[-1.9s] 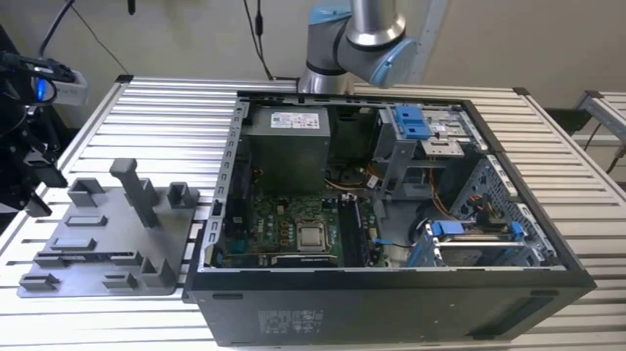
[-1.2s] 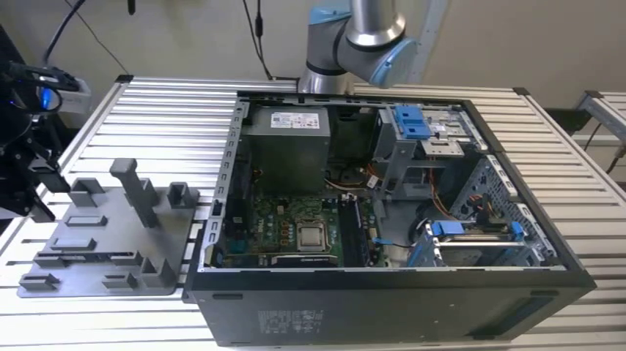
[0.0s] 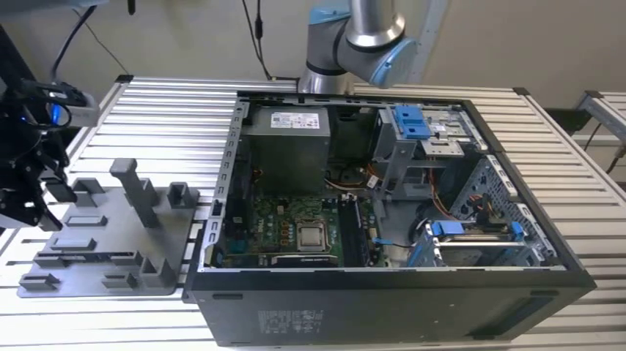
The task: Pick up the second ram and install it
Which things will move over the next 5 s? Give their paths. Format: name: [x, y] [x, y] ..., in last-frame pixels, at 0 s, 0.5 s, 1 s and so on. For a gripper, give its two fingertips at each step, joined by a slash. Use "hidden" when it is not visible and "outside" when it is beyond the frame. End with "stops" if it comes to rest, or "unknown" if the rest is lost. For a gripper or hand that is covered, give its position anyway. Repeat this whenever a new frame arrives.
gripper: [67, 203]/[55, 230] [69, 205]/[57, 233] [70, 207]/[59, 234] [70, 210]/[57, 237] [71, 212]/[59, 239] [74, 216]/[63, 243] [77, 220]/[66, 247] [79, 222]/[68, 249] [80, 226]/[69, 253] [81, 229]/[70, 256] [81, 233]/[71, 260]

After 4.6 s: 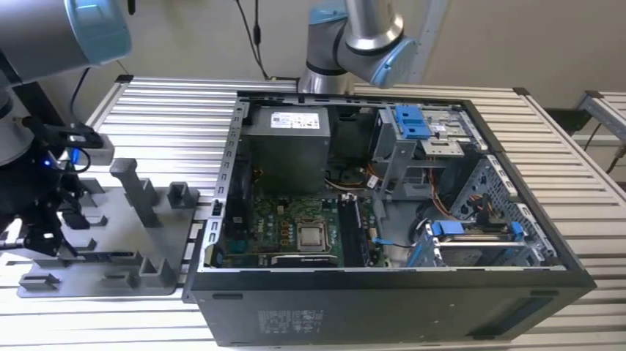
gripper: [81, 230]/[70, 257] [82, 233]/[71, 260] [83, 236]/[73, 263] [84, 239]/[74, 266] [86, 241]/[76, 268] [87, 243]/[77, 270] [88, 245]/[78, 272] [88, 246]/[78, 272] [88, 246]/[78, 272] [87, 250]/[80, 268] [85, 257]/[83, 261]

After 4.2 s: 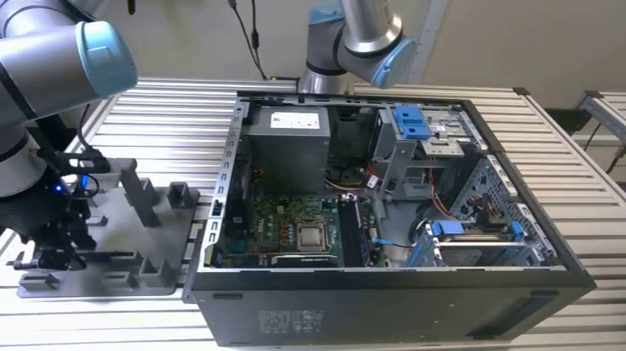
RAM stick: [86, 257] [86, 257] [86, 257] [86, 257] [86, 256] [84, 254] [80, 250] [75, 244] [72, 239] [69, 235] [68, 233]
gripper: [88, 248]/[79, 270] [86, 254]/[82, 265] [85, 258]/[84, 261] [85, 258]/[84, 261] [85, 258]/[84, 261] [83, 256]/[82, 259] [79, 251]/[77, 254] [73, 245]/[72, 248] [68, 241]/[67, 243] [65, 237]/[64, 240] [63, 235]/[62, 238]

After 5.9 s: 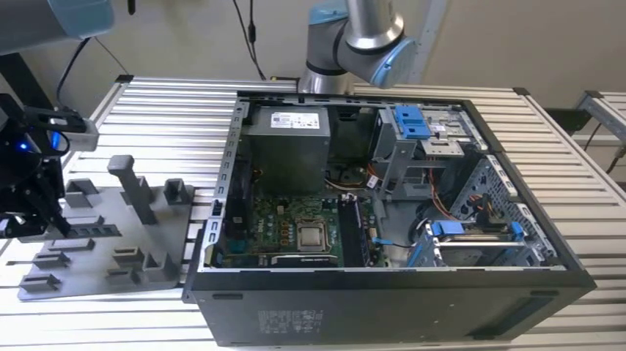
RAM stick: [67, 232] [64, 230] [61, 227] [59, 225] [56, 222] [53, 220] [50, 217] [48, 215] [46, 213] stops
gripper: [62, 234]/[60, 237] [59, 231]/[57, 234] [56, 230]/[55, 232] [53, 227]/[51, 229] [50, 224]/[48, 227] [48, 222]/[46, 225] [45, 220]/[44, 223] [42, 217]/[40, 220] stops

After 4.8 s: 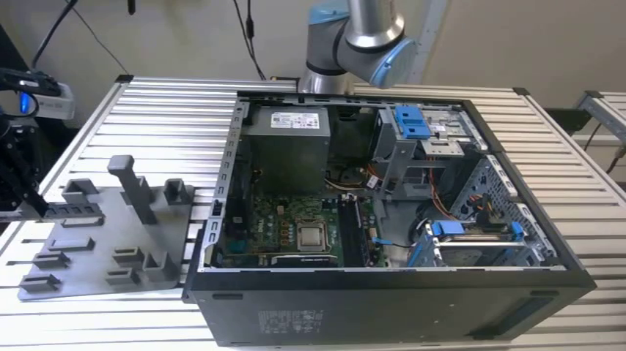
RAM stick: [44, 212] [42, 210] [41, 208] [39, 206] [38, 204] [34, 200] [28, 194] [24, 190] [20, 187] [17, 184] [16, 183]
gripper: [39, 214]/[37, 217] [39, 214]/[37, 217] [38, 213]/[36, 216] [36, 211]/[34, 214] [33, 208]/[32, 211] [26, 201]/[25, 204] [21, 196]/[19, 199] [17, 192]/[15, 195] [14, 189]/[12, 192] stops

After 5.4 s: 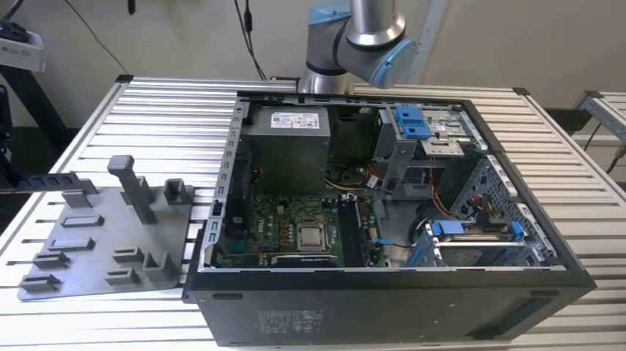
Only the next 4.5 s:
RAM stick: [16, 182] [12, 179] [7, 173] [3, 167] [1, 159] [0, 152] [0, 149] [0, 146] stops
gripper: [11, 186]/[9, 188] [9, 183]/[7, 186] [4, 178]/[2, 181] outside outside outside outside stops

